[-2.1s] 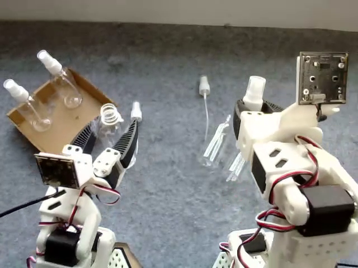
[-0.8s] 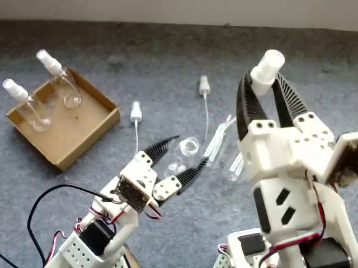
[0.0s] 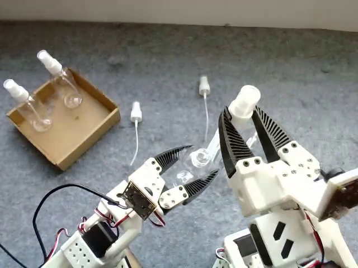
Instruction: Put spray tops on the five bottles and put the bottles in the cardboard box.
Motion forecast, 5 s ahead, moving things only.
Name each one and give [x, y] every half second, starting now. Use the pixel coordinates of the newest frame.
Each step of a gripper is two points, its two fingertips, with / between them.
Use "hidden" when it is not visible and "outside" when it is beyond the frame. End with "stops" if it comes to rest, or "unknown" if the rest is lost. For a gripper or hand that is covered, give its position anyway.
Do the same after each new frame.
clear plastic bottle: [191, 168] [191, 168] [192, 169] [191, 173] [188, 174] [187, 172] [188, 172] [180, 164] [168, 151] [171, 152] [177, 158]
white spray top with tube: [240, 111] [208, 126] [200, 151] [209, 159] [219, 155] [218, 150] [217, 151] [206, 141] [192, 127] [193, 129] [197, 137]
left gripper: [192, 146]/[218, 170] [192, 146]/[218, 170] [192, 147]/[219, 171] [198, 152]/[223, 177] [198, 152]/[223, 177] [194, 147]/[219, 171] [194, 147]/[220, 171] [184, 140]/[211, 161] [169, 128]/[198, 146] [172, 128]/[202, 148] [182, 134]/[209, 155]
right gripper: [225, 107]/[253, 105] [195, 124]/[220, 117] [189, 149]/[210, 142] [198, 157]/[219, 151] [209, 156]/[234, 148] [220, 154]/[258, 141] [236, 148]/[278, 138] [254, 139]/[289, 134] [240, 128]/[253, 126] [221, 119]/[227, 118] [216, 113]/[220, 111]

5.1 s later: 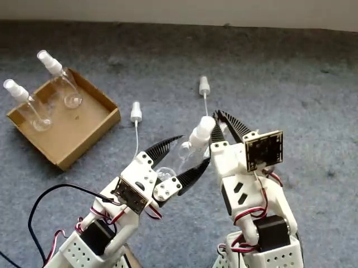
clear plastic bottle: [178, 159] [178, 159] [168, 151] [148, 136] [134, 128] [123, 121] [126, 122] [140, 128] [150, 130] [155, 126] [158, 124]
white spray top with tube: [197, 138] [196, 137] [186, 128] [161, 112] [143, 104] [129, 98] [132, 99] [147, 105] [152, 112] [144, 122] [143, 124]
left gripper: [184, 135]/[211, 157] [183, 135]/[210, 157] [170, 125]/[199, 143] [144, 111]/[177, 124] [127, 104]/[162, 113] [112, 98]/[149, 105] [116, 99]/[153, 106] [133, 104]/[168, 114] [142, 107]/[176, 119] stops
right gripper: [215, 112]/[219, 110] [213, 110]/[217, 109] [216, 114]/[220, 113] [206, 130]/[210, 129] [186, 148]/[189, 146] [164, 165]/[167, 162] [151, 171]/[153, 168] [142, 170]/[145, 167] [144, 162]/[147, 158] [157, 145]/[161, 142] [165, 145]/[168, 142]

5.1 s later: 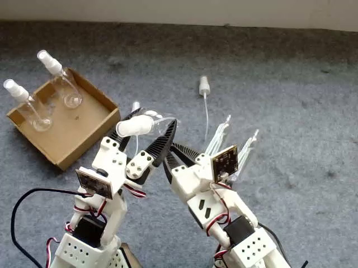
clear plastic bottle: [158, 124] [120, 114] [107, 114] [85, 113] [72, 113] [76, 112] [80, 106] [86, 103] [87, 97] [90, 98] [92, 101]
white spray top with tube: [143, 125] [106, 113] [95, 112] [76, 112] [64, 112] [68, 105] [73, 92] [79, 88] [80, 81] [82, 82] [85, 85]
left gripper: [142, 107]/[176, 119] [101, 99]/[137, 102] [86, 103]/[124, 102] [63, 104]/[100, 101] [50, 105]/[88, 101] [53, 102]/[91, 99] [59, 93]/[95, 90] [65, 91]/[100, 89] [67, 85]/[102, 85] [70, 85]/[104, 84] [73, 87]/[106, 87]
right gripper: [166, 145]/[169, 142] [155, 156]/[158, 154] stops

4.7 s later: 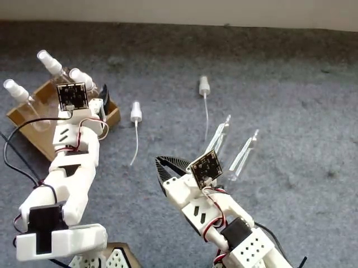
clear plastic bottle: [91, 99] [93, 103] [94, 103] [95, 104] stops
white spray top with tube: [84, 83] [86, 87] [87, 88] [89, 89] [89, 91] stops
left gripper: [72, 85]/[105, 84] [73, 89]/[107, 89] [74, 90]/[107, 90] [74, 90]/[111, 92] [74, 90]/[111, 92] [74, 90]/[116, 92] [72, 82]/[114, 84] [70, 74]/[112, 75] [69, 66]/[109, 67] [68, 64]/[111, 65] [96, 84]/[140, 92]
right gripper: [156, 159]/[158, 156] [156, 159]/[158, 156] [157, 160]/[159, 158] [157, 160]/[159, 158] [157, 160]/[159, 158] [157, 160]/[159, 158] [157, 160]/[159, 158] [157, 160]/[159, 158] [157, 160]/[159, 158] [159, 159]/[162, 157] [179, 151]/[182, 149]

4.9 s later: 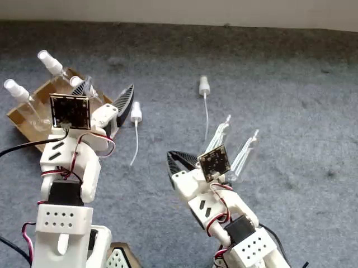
clear plastic bottle: [216, 143] [216, 143] [216, 143] [216, 143] [216, 143] [216, 143] [216, 143] [216, 143] [216, 143] [216, 136] [228, 105]
left gripper: [89, 77]/[134, 84] [120, 112]/[165, 124] [129, 122]/[173, 135] [140, 124]/[181, 138] [169, 128]/[204, 146] [186, 134]/[215, 155] [198, 128]/[226, 147] [208, 125]/[234, 142] [205, 136]/[228, 151] [204, 134]/[224, 148] [215, 100]/[238, 117]
right gripper: [167, 153]/[170, 151] [227, 142]/[230, 141] [257, 137]/[260, 137] [300, 148]/[304, 148] [313, 167]/[317, 167] [318, 186]/[322, 187] [313, 190]/[317, 191] [309, 193]/[313, 195] stops

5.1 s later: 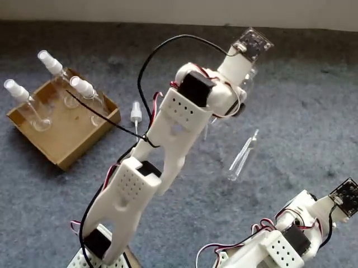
clear plastic bottle: [230, 98] [225, 90] [183, 98] [141, 106] [118, 118] [109, 129] [84, 137] [71, 150] [67, 137] [61, 138] [55, 139]
left gripper: [218, 93]/[242, 111] [208, 87]/[237, 104] [163, 96]/[197, 114] [119, 109]/[161, 126] [95, 121]/[139, 132] [87, 129]/[131, 136] [63, 136]/[109, 137] [51, 151]/[95, 146] [48, 138]/[87, 132] [42, 140]/[81, 133] [36, 142]/[74, 133]
right gripper: [309, 193]/[313, 195] [309, 193]/[313, 195] [309, 193]/[313, 195] [287, 178]/[291, 178] [294, 171]/[298, 171] [285, 161]/[289, 160] [268, 154]/[273, 153] [237, 151]/[242, 150] [211, 148]/[219, 145] [181, 134]/[192, 130] [151, 120]/[164, 114]

